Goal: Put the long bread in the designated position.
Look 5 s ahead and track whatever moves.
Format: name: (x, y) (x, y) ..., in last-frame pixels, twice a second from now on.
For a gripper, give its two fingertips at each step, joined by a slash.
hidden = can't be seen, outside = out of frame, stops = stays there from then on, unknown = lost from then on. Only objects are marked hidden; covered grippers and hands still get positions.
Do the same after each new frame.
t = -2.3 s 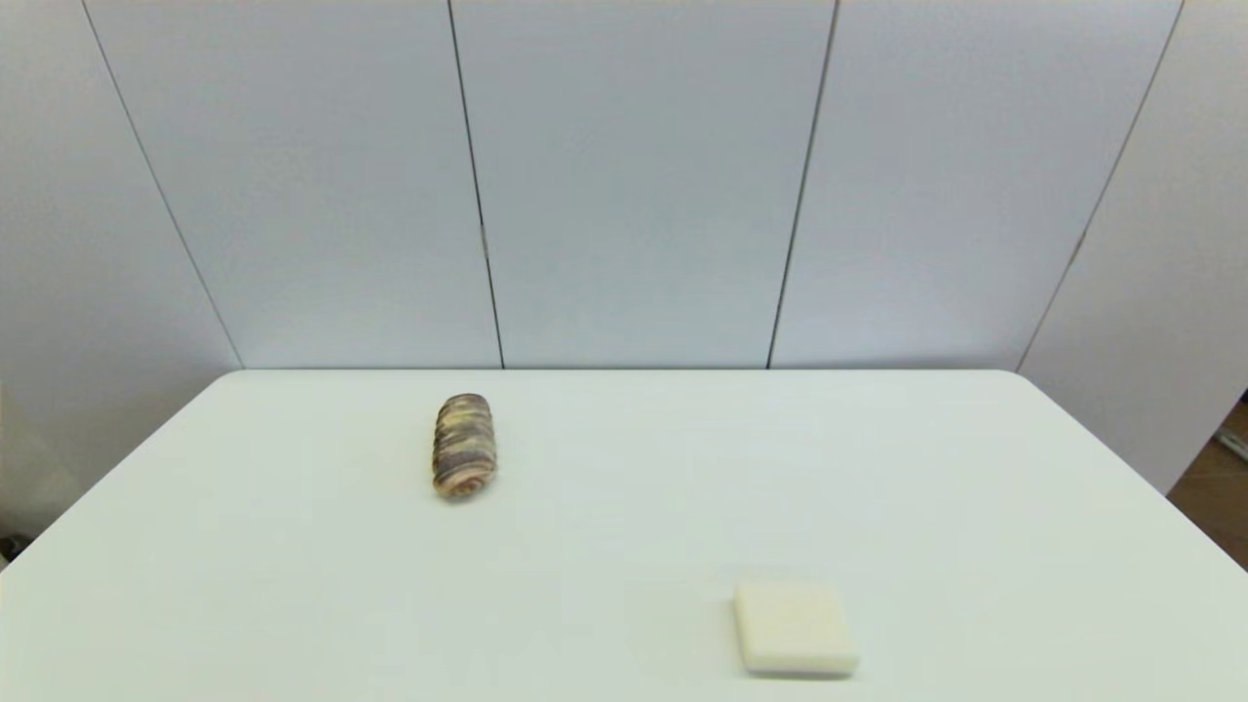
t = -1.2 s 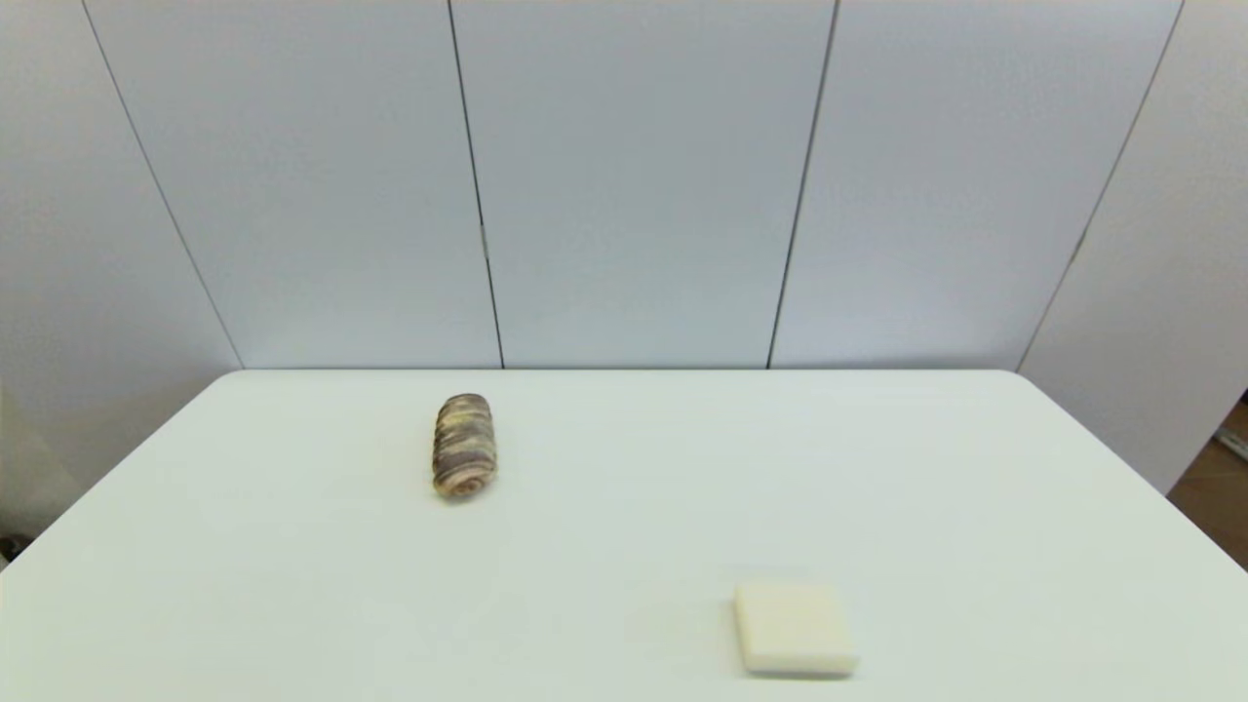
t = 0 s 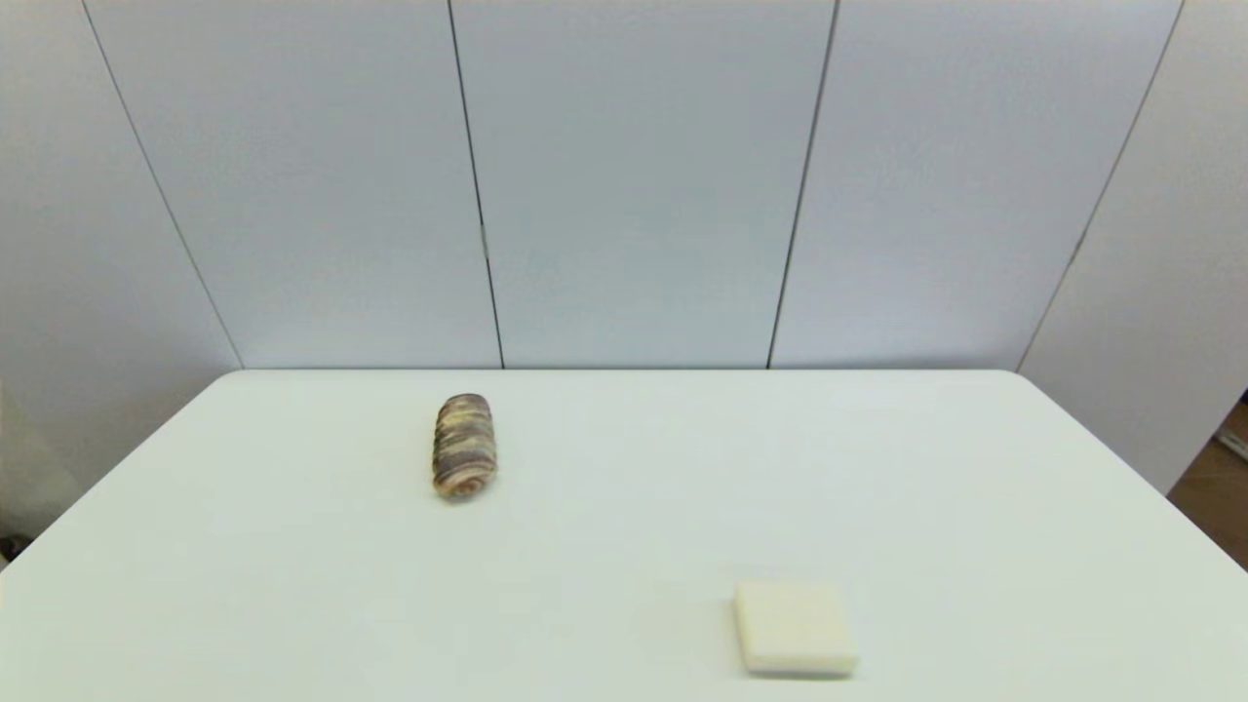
robot's left gripper: outside outside outside outside outside (23, 542)/(165, 578) (34, 475)/(175, 507) (42, 536)/(182, 572) (98, 492)/(224, 519) (200, 444)/(303, 460) (300, 423)/(382, 433)

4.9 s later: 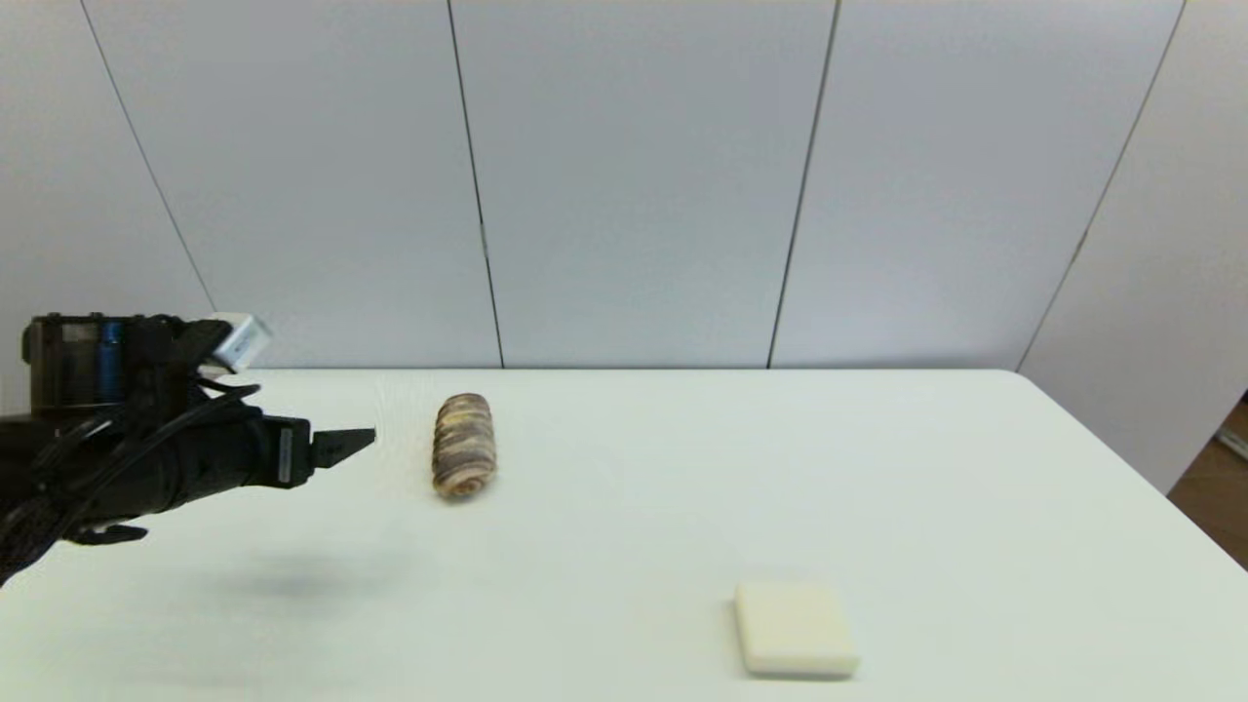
long chocolate-striped bread: (464, 445) (464, 445) (464, 445) (464, 445) (466, 445) (472, 443) (487, 451) (522, 509) (538, 604) (575, 636) (617, 639)
robot's left gripper: (283, 425)/(368, 436) (316, 420)/(397, 426) (360, 403)/(444, 407) (411, 422)/(493, 421) (425, 429)/(503, 428) (448, 435)/(490, 433) (477, 427)/(482, 427) (523, 479)/(528, 480) (540, 561)/(545, 564) (580, 592)/(585, 595) (621, 602)/(626, 606)

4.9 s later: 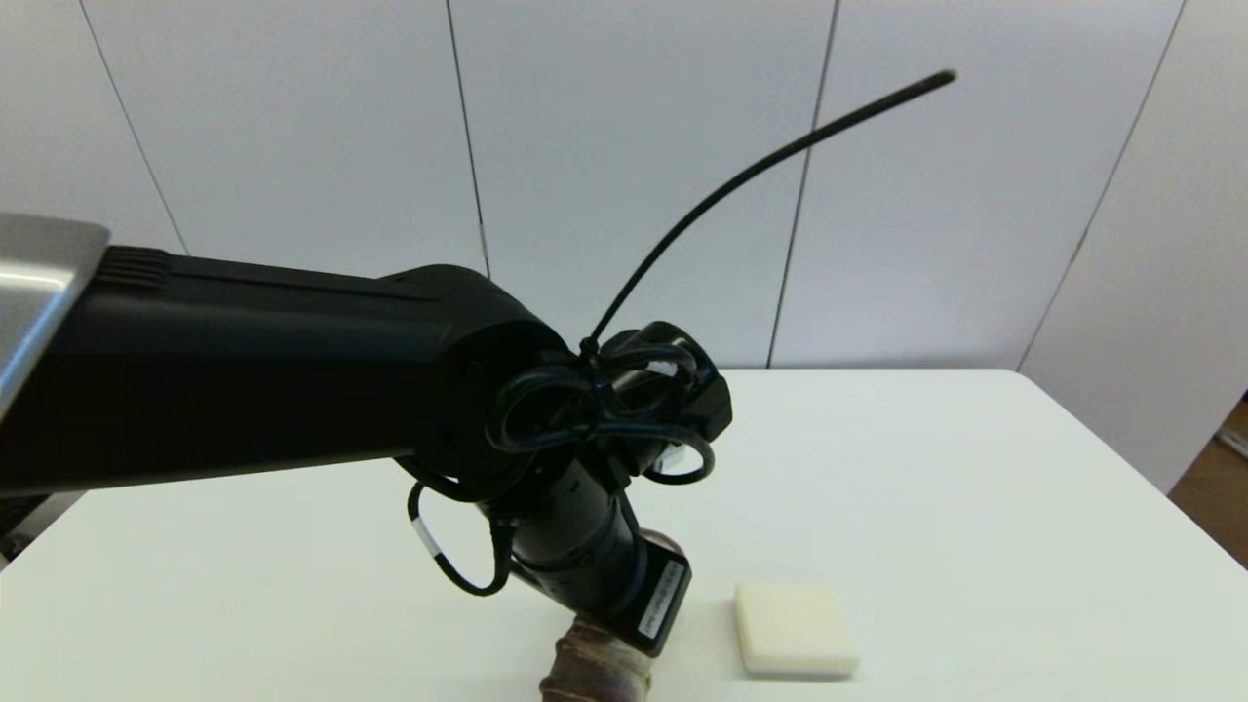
robot's left gripper: (613, 596)/(619, 600) (624, 602)/(646, 617) (589, 571)/(663, 615) (453, 464)/(545, 491) (277, 437)/(367, 481) (75, 465)/(201, 496) outside/(108, 484) outside/(41, 653) outside/(23, 691) outside outside

